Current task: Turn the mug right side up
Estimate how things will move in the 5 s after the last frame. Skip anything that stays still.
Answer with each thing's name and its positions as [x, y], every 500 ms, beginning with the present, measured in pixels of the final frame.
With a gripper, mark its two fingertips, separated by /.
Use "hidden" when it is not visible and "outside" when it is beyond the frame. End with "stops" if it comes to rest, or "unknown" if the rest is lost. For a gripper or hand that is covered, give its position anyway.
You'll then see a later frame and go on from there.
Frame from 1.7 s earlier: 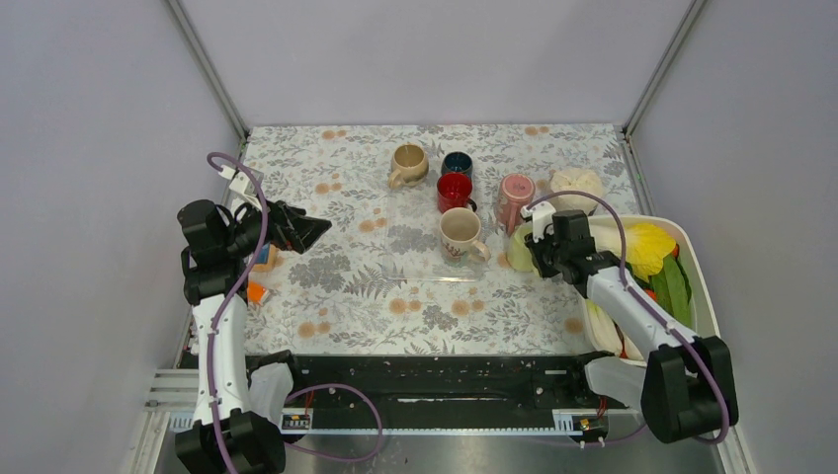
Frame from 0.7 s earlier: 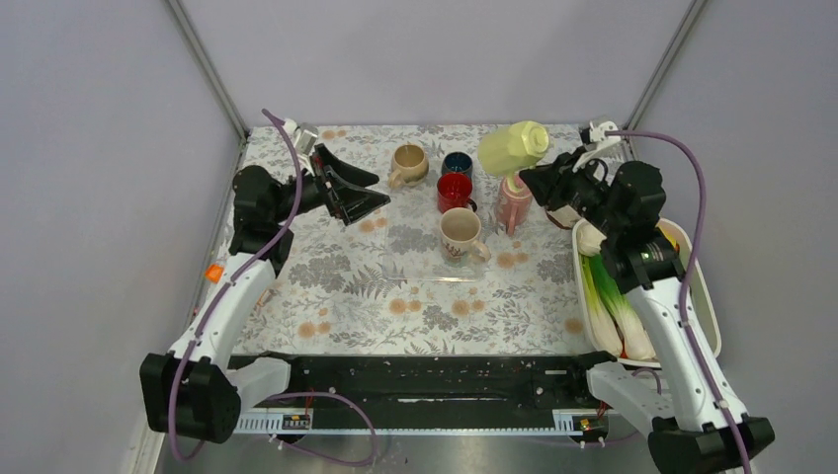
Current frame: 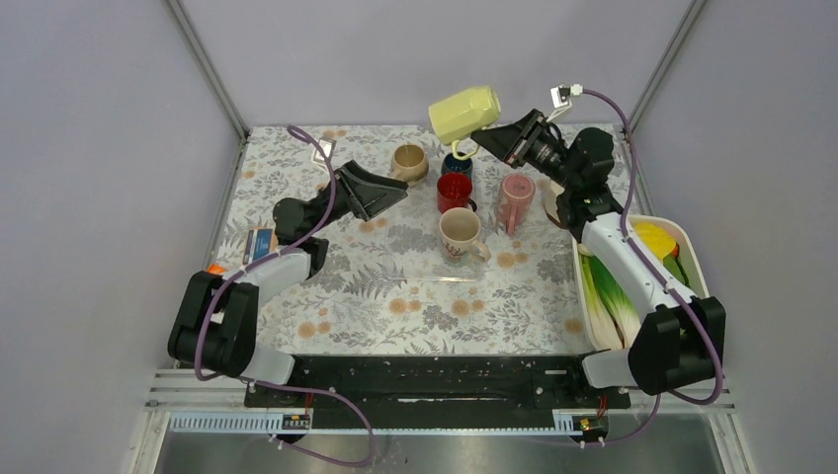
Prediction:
yellow-green mug: [463, 117] [438, 132] [431, 141] [425, 149] [423, 155] [424, 155] [414, 153] [401, 163] [393, 181] [406, 198] [410, 196]
robot's left gripper: [407, 183]/[405, 189] [424, 181]/[421, 185] [428, 182]/[425, 186] [425, 182]/[422, 183] [420, 179]/[418, 180] [418, 178]/[418, 179] [405, 173]/[404, 174] [386, 164]/[388, 166] [379, 195]/[383, 196] [391, 207]/[395, 210] [396, 204]/[399, 206]
robot's right gripper: [472, 133]/[474, 134] [448, 148]/[449, 149] [433, 165]/[434, 166] [427, 170]/[429, 170] [425, 181]/[426, 180] [423, 180]/[424, 179] [416, 195]/[421, 189] [452, 208]/[465, 190] [489, 223]/[517, 193] [496, 229]/[525, 201] [500, 229]/[529, 201]

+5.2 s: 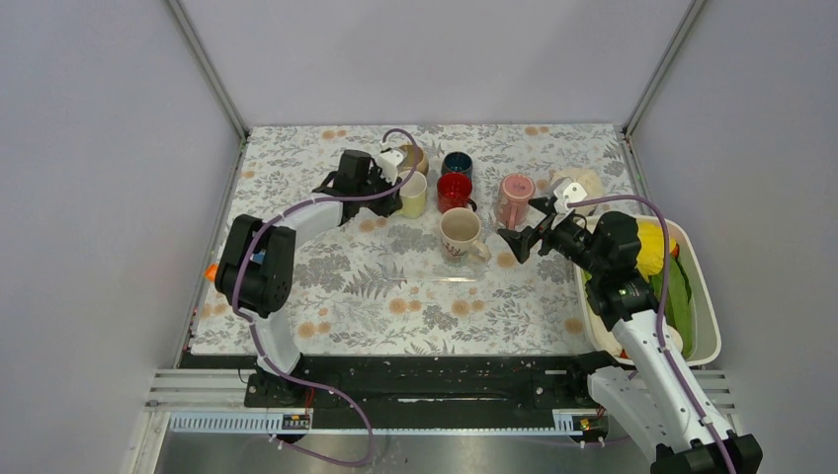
pink patterned mug: [515, 202] [515, 202] [515, 202] [514, 202] [512, 200] [510, 198] [508, 198] [505, 197] [504, 196] [505, 194] [512, 153]
robot's left gripper: [398, 202]/[401, 204] [391, 193]/[407, 204] [373, 170]/[401, 193] [350, 190]/[380, 215] [344, 197]/[374, 220] [343, 197]/[372, 219] [343, 197]/[372, 219] [343, 198]/[372, 219] [343, 199]/[371, 220] [347, 202]/[374, 221] [366, 204]/[385, 223]
robot's right gripper: [499, 228]/[528, 200] [501, 226]/[531, 200] [519, 198]/[552, 187] [516, 201]/[546, 196] [506, 214]/[532, 209] [515, 209]/[520, 208] [511, 209]/[518, 208] [505, 209]/[514, 207] [507, 210]/[513, 209] [511, 206]/[517, 204] [518, 170]/[525, 168]

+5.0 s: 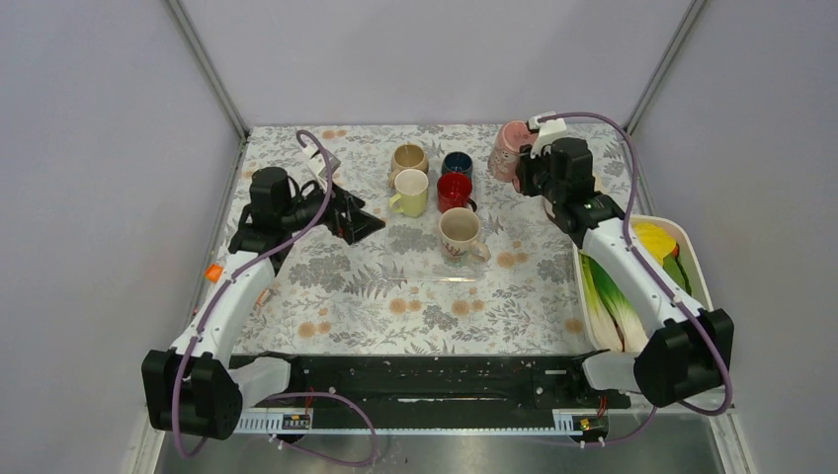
pink patterned mug: [512, 152] [520, 129] [495, 127] [475, 136] [461, 145] [453, 149] [453, 151] [452, 151] [448, 149] [445, 150] [427, 148]
robot's left gripper: [366, 203]/[385, 222] [430, 174]/[435, 188] [463, 195]/[456, 206] [468, 197]/[460, 206] [455, 184]/[448, 194] [451, 182]/[445, 189] [442, 177]/[438, 181] [441, 178]/[440, 182] [437, 176]/[436, 178] [430, 175]/[430, 177] [415, 168]/[415, 169]
robot's right gripper: [518, 170]/[525, 168] [524, 151]/[531, 150] [499, 145]/[502, 147] [485, 155]/[486, 156] [468, 169]/[469, 168] [457, 177]/[458, 175] [448, 182]/[450, 180] [447, 182]/[449, 180] [441, 181]/[443, 180] [435, 191]/[438, 188] [427, 216]/[433, 203]

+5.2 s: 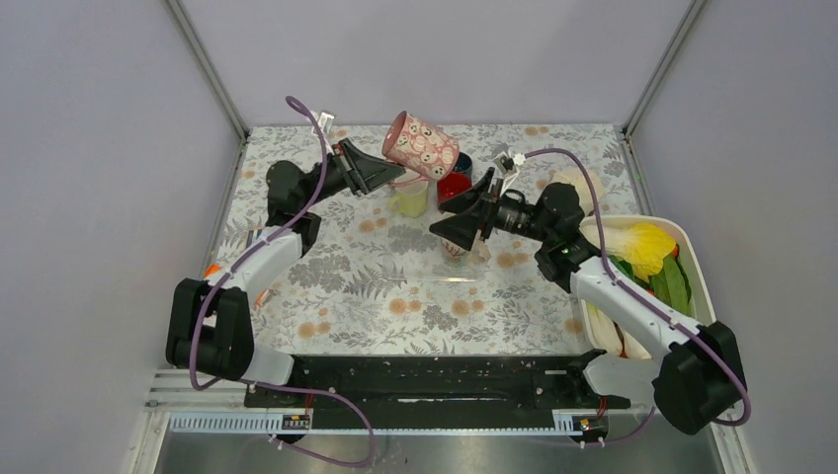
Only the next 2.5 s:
pink patterned mug: [420, 147] [392, 174] [394, 208] [402, 227] [407, 232] [409, 232]
robot's left gripper: [403, 165]/[403, 166] [376, 188]/[379, 191] [378, 223]/[382, 227] [389, 240]/[393, 244] [391, 238]/[396, 244] [382, 217]/[403, 243]
robot's right gripper: [431, 224]/[440, 204] [487, 226]/[511, 193] [498, 240]/[526, 208] [501, 245]/[529, 213] stops

